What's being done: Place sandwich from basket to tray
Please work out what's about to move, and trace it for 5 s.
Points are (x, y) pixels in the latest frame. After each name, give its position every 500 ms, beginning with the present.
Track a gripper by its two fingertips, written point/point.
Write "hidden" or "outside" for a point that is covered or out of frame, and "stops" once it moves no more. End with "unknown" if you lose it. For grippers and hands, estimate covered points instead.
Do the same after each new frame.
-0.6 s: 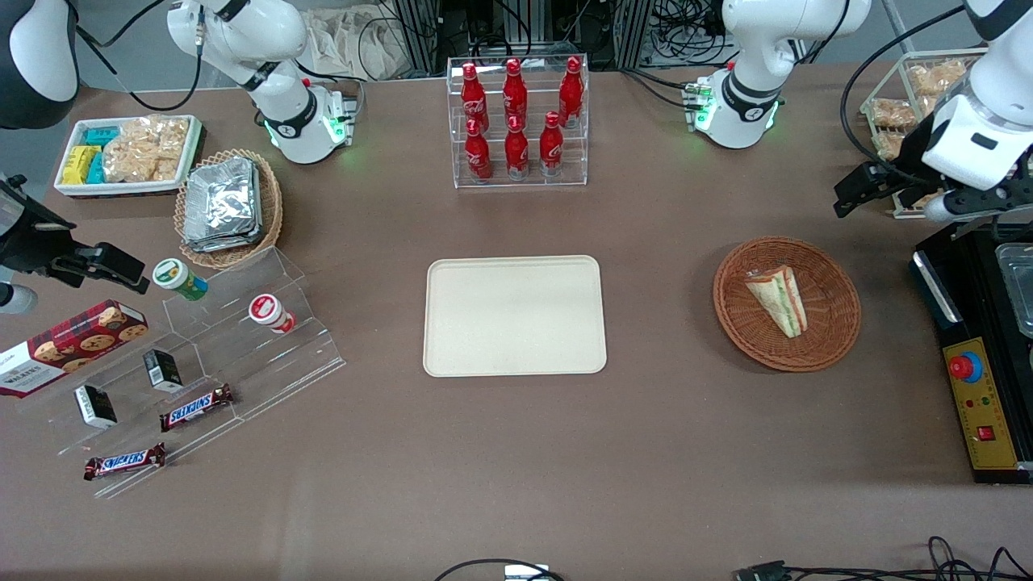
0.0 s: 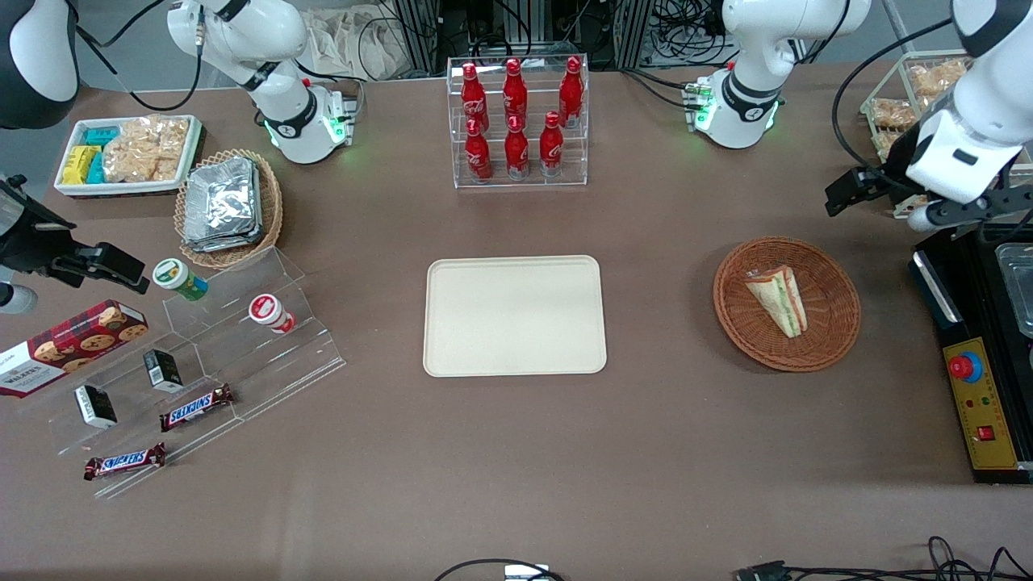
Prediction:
triangular sandwich: (780, 299) (780, 299) (780, 299) (780, 299) (783, 294) (792, 272) (805, 228) (715, 221) hidden hidden hidden
gripper: (830, 212)/(888, 201) (792, 272)/(837, 258) (775, 303)/(813, 288) (768, 307)/(803, 292) (775, 304)/(788, 299) (801, 270)/(810, 267) (841, 219)/(853, 216) (705, 208)/(715, 208) (598, 241)/(607, 239) (584, 289)/(592, 289) (569, 303)/(576, 303)

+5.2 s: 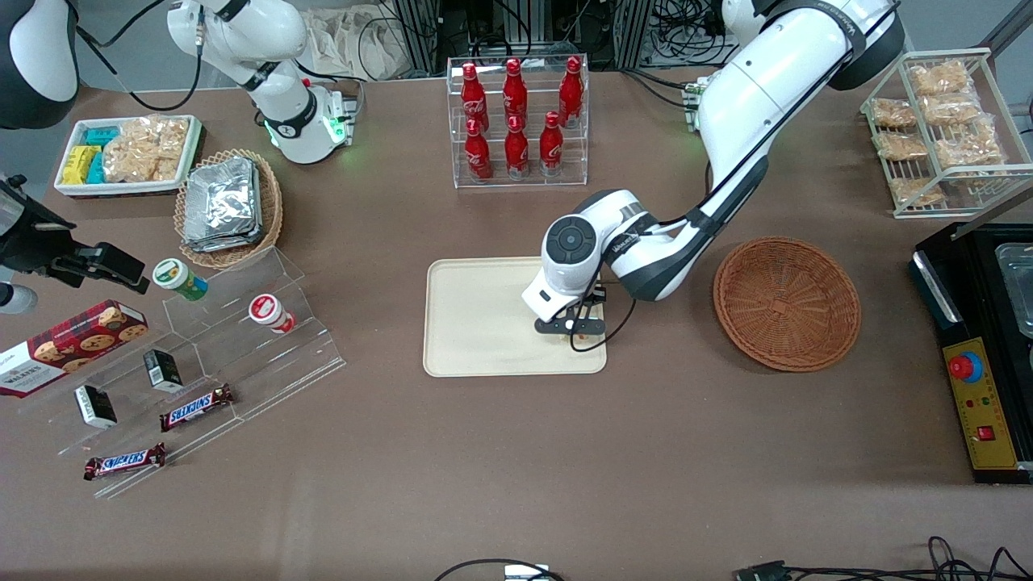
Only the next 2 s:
gripper: (568, 305)/(575, 305) (563, 305)/(583, 305) (551, 309)/(594, 305) (570, 307)/(619, 296) (729, 279)/(782, 257)

